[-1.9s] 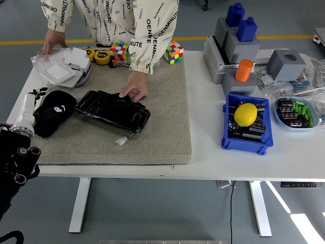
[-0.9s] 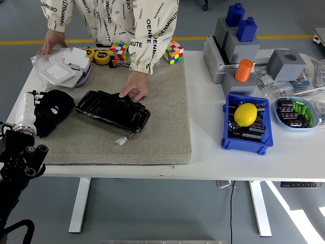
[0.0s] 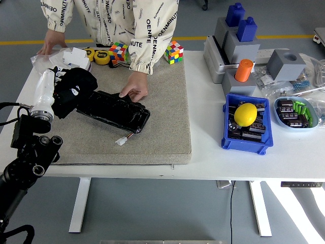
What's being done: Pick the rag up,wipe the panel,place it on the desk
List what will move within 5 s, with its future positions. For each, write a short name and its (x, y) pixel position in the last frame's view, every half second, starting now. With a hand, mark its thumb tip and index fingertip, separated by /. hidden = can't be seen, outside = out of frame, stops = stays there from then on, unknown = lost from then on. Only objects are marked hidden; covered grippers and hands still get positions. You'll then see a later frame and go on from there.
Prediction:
black rag with red tag: (73, 93) (78, 100) (97, 104) (123, 114) (139, 122) (123, 113) (91, 102) (74, 98) (79, 100) (103, 106) (129, 116)
white and black robot hand: (83, 89)/(68, 71) (89, 96)/(76, 79) (107, 101)/(96, 83) (134, 114)/(125, 94) (152, 123)/(145, 103) (134, 112)/(125, 93) (101, 99)/(89, 81) (84, 95)/(70, 78) (89, 96)/(76, 79) (114, 104)/(103, 86) (140, 116)/(133, 96)

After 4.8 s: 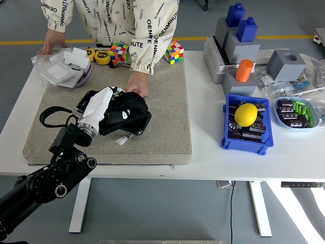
black rag with red tag: (122, 113) (139, 120) (117, 108) (90, 101) (71, 100) (85, 101) (119, 112) (134, 119) (115, 109) (85, 100) (53, 98)
white and black robot hand: (133, 112)/(124, 93) (151, 121)/(145, 101) (127, 107)/(117, 88) (100, 98)/(88, 80) (80, 96)/(66, 80) (95, 98)/(82, 81) (130, 111)/(121, 92) (146, 119)/(139, 99) (126, 107)/(116, 88) (96, 97)/(82, 79) (63, 93)/(46, 78)

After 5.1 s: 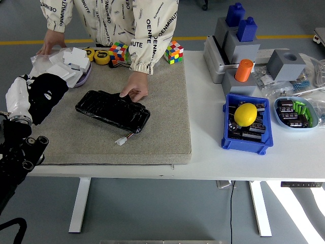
black rag with red tag: (46, 98) (50, 116) stops
white and black robot hand: (56, 93)/(38, 78) (60, 112)/(44, 97) (64, 91)/(31, 76) (35, 64)/(11, 57) (30, 68)/(9, 63) (30, 66)/(9, 61) (30, 64)/(10, 59) (30, 59)/(10, 53) (29, 55)/(9, 48) stops
human hand on the left: (66, 49)/(47, 55) (66, 49)/(47, 55) (66, 49)/(47, 55) (66, 49)/(47, 55) (66, 49)/(47, 55) (67, 42)/(52, 47) (69, 26)/(66, 25) outside outside outside (65, 35)/(60, 40)

